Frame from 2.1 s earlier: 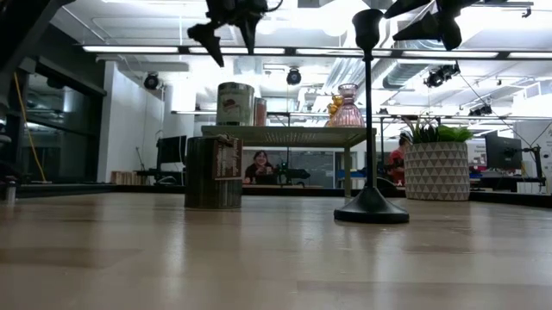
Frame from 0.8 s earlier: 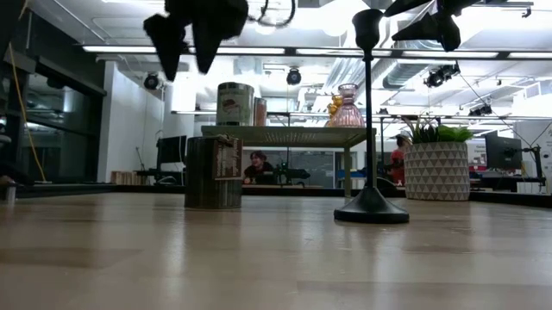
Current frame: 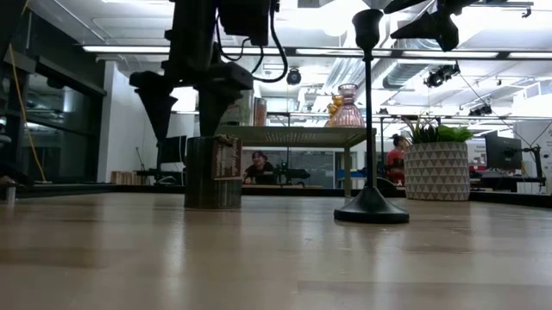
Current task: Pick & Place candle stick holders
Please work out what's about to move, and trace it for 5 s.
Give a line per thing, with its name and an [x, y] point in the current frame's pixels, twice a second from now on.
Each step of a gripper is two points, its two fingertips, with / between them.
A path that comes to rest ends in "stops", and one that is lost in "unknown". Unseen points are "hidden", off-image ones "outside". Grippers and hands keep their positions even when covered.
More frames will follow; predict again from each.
robot's left gripper: [164, 141]/[205, 143] [169, 149]/[213, 149] [174, 157]/[204, 156] [172, 160]/[193, 160] [170, 165]/[189, 166] [173, 165]/[186, 166] [177, 165]/[184, 166] [178, 165]/[180, 165] [181, 165]/[181, 165] [181, 165]/[181, 165] [192, 166]/[192, 166]

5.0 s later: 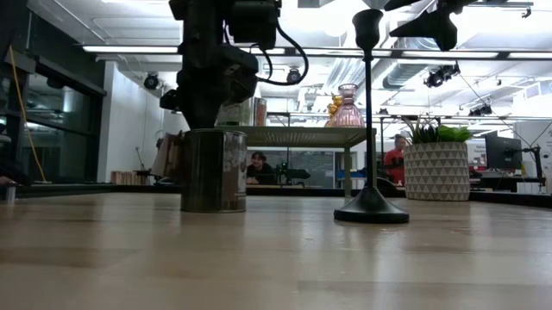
metal tin with paper tag: [213, 171] [229, 168] [252, 110] [275, 63] [282, 67] [282, 90] [278, 103] stops
robot's left gripper: [192, 166]/[192, 166] [217, 141]/[217, 141] [234, 102]/[234, 102] [254, 51]/[254, 51] [265, 46]/[265, 46] [271, 78]/[271, 78] [268, 83]/[268, 82] [266, 89]/[266, 89] [266, 85]/[266, 85] [261, 50]/[261, 50] [248, 35]/[248, 35]
robot's right gripper: [383, 11]/[388, 34] [383, 11]/[388, 34] [383, 11]/[388, 34] [383, 11]/[388, 34] [382, 12]/[388, 35] [382, 13]/[388, 35] [382, 15]/[389, 36] [382, 15]/[389, 36] [382, 15]/[389, 36] [383, 13]/[389, 35] outside/[387, 21]

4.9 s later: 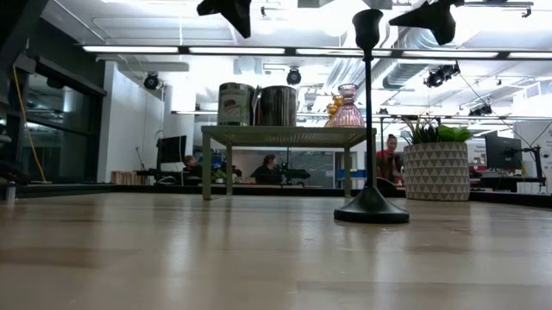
robot's left gripper: [246, 38]/[246, 38] [251, 19]/[251, 19] [256, 5]/[256, 5] [243, 18]/[243, 18] [238, 41]/[238, 41] [175, 43]/[176, 43] [133, 17]/[148, 3] outside outside outside outside
robot's right gripper: outside/[387, 23] outside/[387, 20] outside/[387, 22] outside/[390, 26] [391, 24]/[394, 45] [392, 27]/[396, 48] stops

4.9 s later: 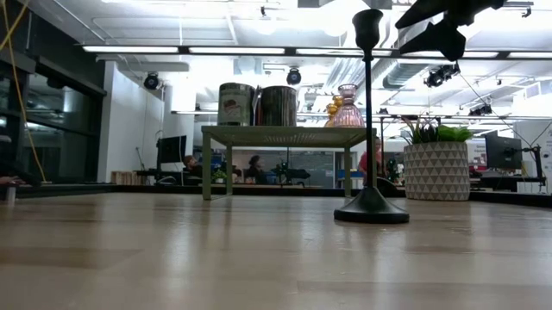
robot's right gripper: [394, 29]/[398, 50] [395, 30]/[398, 52] [395, 30]/[398, 52] [395, 31]/[398, 52] [395, 30]/[398, 52] [395, 30]/[398, 52] [400, 39]/[404, 59] stops

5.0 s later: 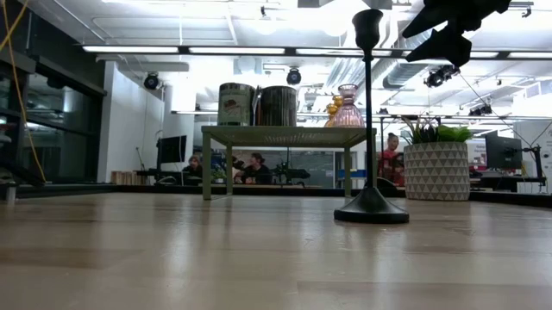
robot's left gripper: outside outside outside outside outside outside outside [113, 8]/outside [184, 7]/outside [191, 6]/outside [192, 7]/outside
robot's right gripper: [402, 38]/[405, 59] [402, 38]/[405, 59] [403, 37]/[405, 58] [403, 36]/[405, 58] [401, 33]/[403, 56] [376, 2]/[375, 28] outside outside outside outside/[222, 16] outside/[217, 28]

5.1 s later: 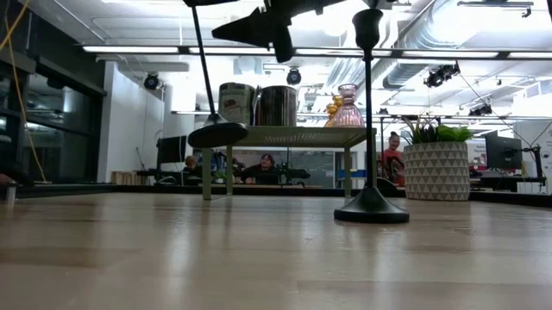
black candlestick holder: [204, 69] [204, 69] [204, 69] [205, 68] [208, 67] [211, 67] [208, 64] [208, 62] [210, 62] [232, 32] [261, 11]
robot's left gripper: [191, 7]/outside [191, 7]/outside [191, 7]/outside [191, 7]/outside [192, 7]/outside [198, 6]/outside [198, 6]/outside [197, 6]/outside outside outside outside
robot's right gripper: [198, 1]/[213, 31] [188, 1]/[201, 28] outside/[194, 16] [189, 0]/[190, 3] outside/[189, 1] outside/[190, 5] [189, 4]/[189, 4] [189, 6]/[189, 6] [189, 9]/[189, 9] [208, 8]/[208, 8] outside

